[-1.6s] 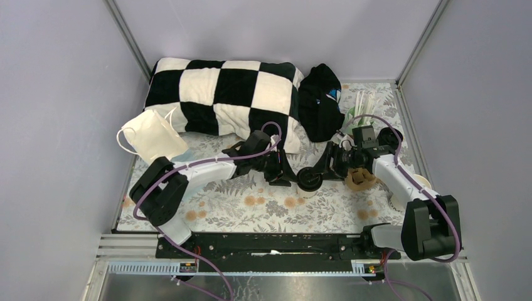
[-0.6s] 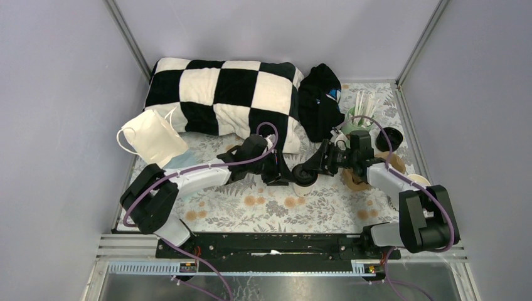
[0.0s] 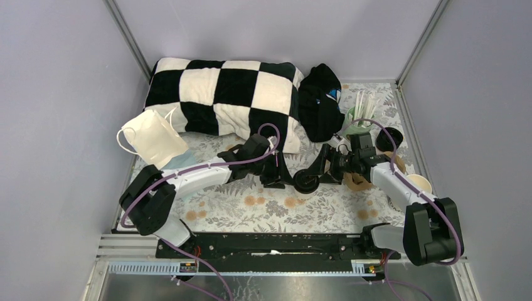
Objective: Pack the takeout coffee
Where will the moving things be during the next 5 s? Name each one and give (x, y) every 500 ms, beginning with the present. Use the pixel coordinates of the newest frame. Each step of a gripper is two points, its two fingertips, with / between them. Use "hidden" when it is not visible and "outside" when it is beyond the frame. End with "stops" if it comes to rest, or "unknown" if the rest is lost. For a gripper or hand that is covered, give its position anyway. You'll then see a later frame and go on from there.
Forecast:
robot's left gripper: (286, 187)/(295, 183) (281, 182)/(294, 177) (291, 177)/(303, 172) (292, 183)/(299, 180) (292, 182)/(299, 179) (293, 181)/(299, 179) (292, 181)/(297, 178) (290, 179)/(301, 175) (282, 170)/(293, 164) stops
robot's right gripper: (305, 173)/(316, 180) (307, 175)/(321, 183) (307, 184)/(318, 192) (306, 191)/(312, 197) (305, 185)/(315, 195) (307, 171)/(315, 182) (306, 173)/(312, 182) (304, 172)/(315, 181) (306, 167)/(321, 175) (304, 169)/(316, 177) (303, 173)/(315, 181)

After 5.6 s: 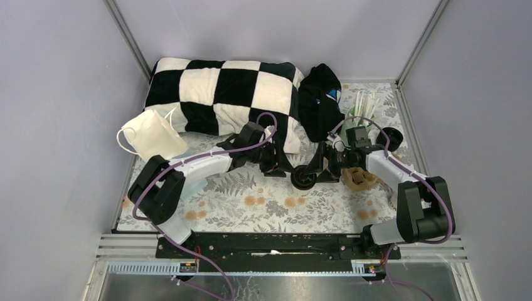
coffee cup with black lid: (303, 179) (303, 179) (303, 179) (303, 179) (303, 179) (303, 179) (304, 178) (305, 175) (312, 156) (317, 145) (315, 145)
robot's left gripper: (287, 175)/(295, 171) (287, 175)/(293, 172) (285, 172)/(296, 167) (270, 156)/(288, 151) (259, 152)/(279, 147) (253, 149)/(274, 145) (250, 148)/(271, 144) (249, 148)/(270, 144) (248, 147)/(269, 143) stops
robot's right gripper: (303, 173)/(314, 180) (302, 176)/(311, 184) (306, 167)/(320, 174) (300, 167)/(322, 164) (292, 174)/(314, 163) (292, 175)/(311, 165) (294, 177)/(313, 167) (295, 178)/(313, 168) (308, 152)/(326, 146) (310, 142)/(328, 137) (304, 140)/(326, 134)

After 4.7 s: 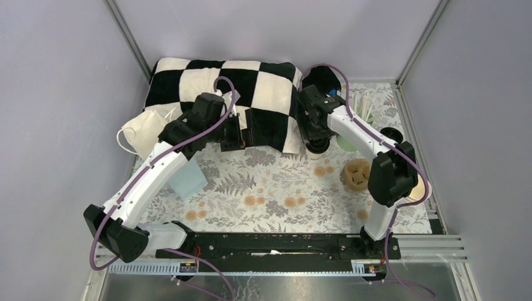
stack of white paper cups: (410, 193) (410, 193) (410, 193) (410, 193) (410, 193) (410, 193) (410, 195) (411, 195) (407, 192) (405, 190) (398, 194)
robot's left gripper: (246, 146)/(266, 142) (245, 142)/(266, 138) (249, 142)/(269, 144) (255, 150)/(275, 159) (254, 151)/(274, 161) (254, 152)/(274, 161) (255, 152)/(274, 162) (255, 154)/(275, 164) (257, 156)/(276, 167) stops
robot's right gripper: (309, 143)/(327, 137) (304, 130)/(328, 124) (393, 143)/(417, 158) (404, 168)/(418, 181) (403, 175)/(409, 181) (405, 177)/(408, 179) (408, 179)/(408, 179) (414, 181)/(414, 181) (413, 176)/(413, 176) stops

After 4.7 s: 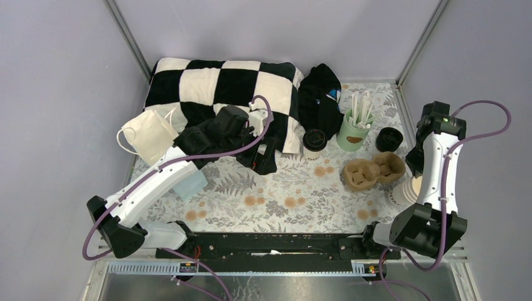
stack of white paper cups: (407, 190) (390, 197) (373, 199) (355, 194) (337, 190) (330, 186) (329, 184) (333, 186) (344, 190) (367, 193) (388, 197)
white paper cup: (417, 188) (400, 193) (383, 195) (365, 190) (347, 186) (340, 181) (338, 178) (341, 181) (352, 186) (374, 190) (396, 194)
robot's left gripper: (257, 157)/(276, 169) (258, 157)/(277, 169) (273, 156)/(291, 160) (310, 184)/(327, 179) (312, 190)/(330, 182) (312, 188)/(330, 181) (310, 187)/(326, 180) (294, 173)/(311, 170) (276, 163)/(293, 160) (264, 157)/(281, 152) (262, 156)/(278, 152)
robot's right gripper: (417, 176)/(417, 176) (402, 178)/(402, 178) (365, 183)/(365, 183) (335, 176)/(336, 176) (333, 173)/(333, 173) (331, 172)/(331, 172) (329, 168)/(329, 168) (325, 171)/(326, 171) (343, 180)/(343, 180) (366, 182)/(366, 182) (392, 183)/(392, 183)

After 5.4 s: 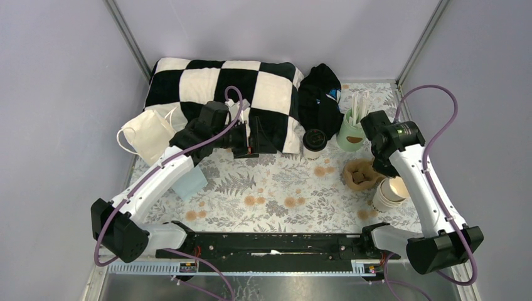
white paper cup: (396, 190) (400, 187) (405, 182) (368, 154) (304, 179) stops
robot's left gripper: (259, 154)/(276, 150) (259, 151)/(275, 146) (259, 151)/(276, 146) (257, 144)/(274, 138) (241, 138)/(259, 133) (238, 141)/(257, 135) (245, 141)/(264, 139) (255, 146)/(274, 151) stops
robot's right gripper: (392, 176)/(392, 176) (399, 174)/(399, 174) (410, 169)/(411, 169) (365, 143)/(365, 143) (296, 174)/(296, 174) (287, 174)/(304, 164) (398, 122)/(415, 130) (387, 125)/(394, 130) (381, 124)/(389, 130) (379, 127)/(385, 131) (381, 130)/(384, 132)

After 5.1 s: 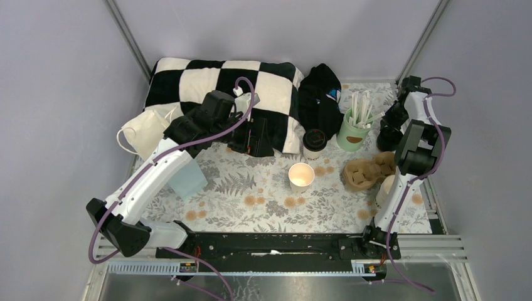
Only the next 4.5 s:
black plastic lid: (389, 138) (390, 137) (392, 136) (392, 136) (390, 137) (389, 138) (389, 138) (394, 133) (361, 103) (300, 91)
robot's left gripper: (254, 147)/(273, 153) (254, 147)/(273, 153) (254, 147)/(273, 153) (254, 147)/(273, 153) (254, 147)/(273, 153) (254, 147)/(274, 153) (254, 148)/(274, 153) (254, 148)/(274, 153) (255, 141)/(275, 146) (255, 125)/(269, 120)
robot's right gripper: (382, 131)/(383, 132) (383, 131)/(384, 131) (386, 128)/(387, 129) (384, 131)/(385, 132) (381, 131)/(386, 134) (381, 131)/(386, 134) (381, 132)/(385, 134) (384, 133)/(384, 133) (391, 94)/(391, 94) (275, 100)/(275, 100)

